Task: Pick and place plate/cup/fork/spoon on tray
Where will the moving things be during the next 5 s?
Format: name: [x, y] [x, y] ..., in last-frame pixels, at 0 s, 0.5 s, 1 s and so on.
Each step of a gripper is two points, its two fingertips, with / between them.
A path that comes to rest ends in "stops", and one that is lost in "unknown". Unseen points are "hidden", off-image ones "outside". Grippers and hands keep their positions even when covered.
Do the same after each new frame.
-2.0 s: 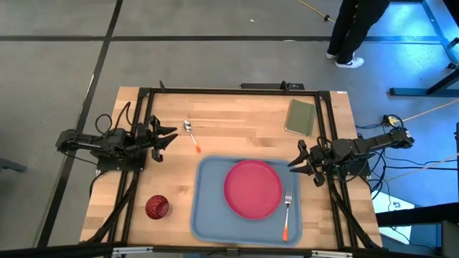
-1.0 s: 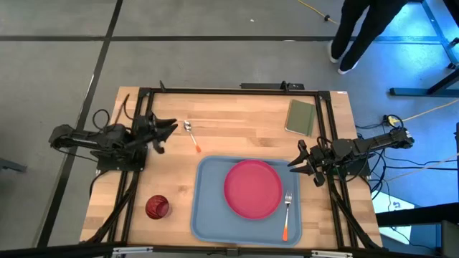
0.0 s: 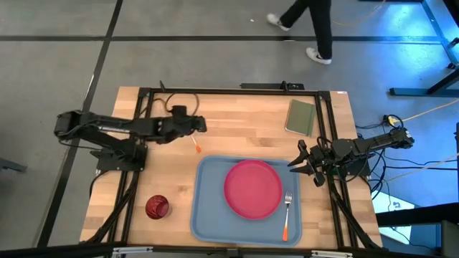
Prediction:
robot's left gripper: [201, 116]/[205, 116] [194, 132]/[198, 130] [196, 138]/[200, 136] [195, 139]/[199, 137] [189, 144]/[193, 141] [191, 139]/[196, 136] stops

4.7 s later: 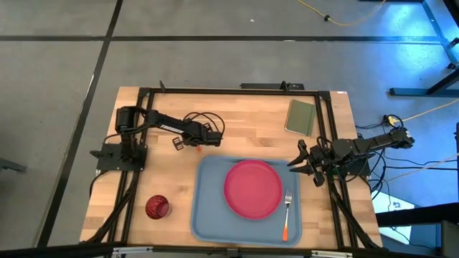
spoon with orange handle: [192, 136] [192, 136] [192, 136] [192, 136] [192, 136] [193, 136] [197, 135] [207, 131] [224, 132] [235, 140] hidden
robot's left gripper: [192, 137]/[196, 135] [195, 137]/[198, 135] [195, 138]/[198, 136] [194, 140]/[197, 137] [193, 142]/[196, 139] [193, 142]/[196, 140] [195, 141]/[195, 141] [202, 133]/[203, 132] [227, 133]/[227, 133] [243, 150]/[243, 150] [225, 171]/[226, 171]

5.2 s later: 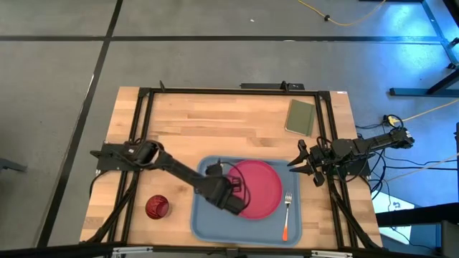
robot's left gripper: [221, 180]/[221, 180] [214, 197]/[215, 197] [214, 205]/[214, 205] [214, 205]/[215, 205] [216, 204]/[217, 204] [216, 203]/[217, 203] [214, 204]/[218, 204] [215, 203]/[218, 203] [220, 189]/[224, 189] [248, 196]/[251, 197] [240, 208]/[243, 210]

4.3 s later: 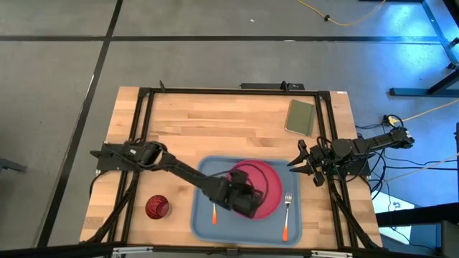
pink plate: [253, 189] [252, 190] [252, 191] [251, 193] [250, 195] [249, 195] [249, 196] [251, 199] [251, 199] stops
robot's left gripper: [248, 187]/[251, 189] [242, 205]/[245, 206] [239, 215]/[243, 216] [242, 226]/[245, 227] [232, 192]/[235, 193] [235, 165]/[239, 165] [238, 160]/[242, 159] [245, 167]/[248, 167] [245, 170]/[248, 169] [245, 166]/[249, 165] [245, 171]/[248, 171]

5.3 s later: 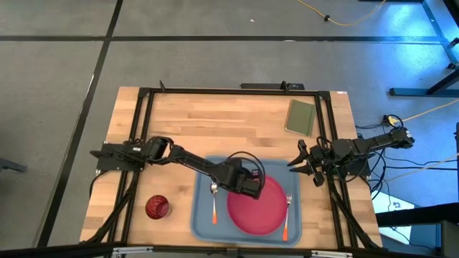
robot's left gripper: [244, 177]/[248, 177] [251, 167]/[254, 167] [265, 163]/[269, 163] [272, 169]/[275, 169] [261, 170]/[265, 170] [258, 175]/[261, 175] [258, 172]/[261, 172] [249, 190]/[253, 191] [243, 199]/[247, 200] [237, 203]/[241, 203] [232, 205]/[235, 204]

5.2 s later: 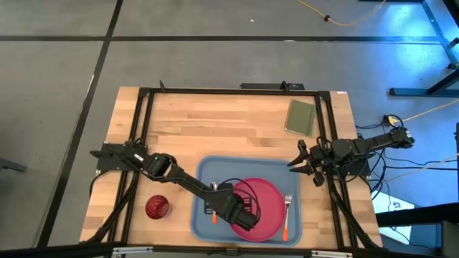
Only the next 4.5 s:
robot's left gripper: [230, 205]/[233, 205] [228, 205]/[232, 205] [229, 193]/[232, 193] [227, 183]/[230, 183] [190, 180]/[194, 179] [169, 195]/[173, 194] [164, 203]/[168, 202] [164, 206]/[168, 204] [166, 207]/[169, 205] [168, 203]/[172, 202]

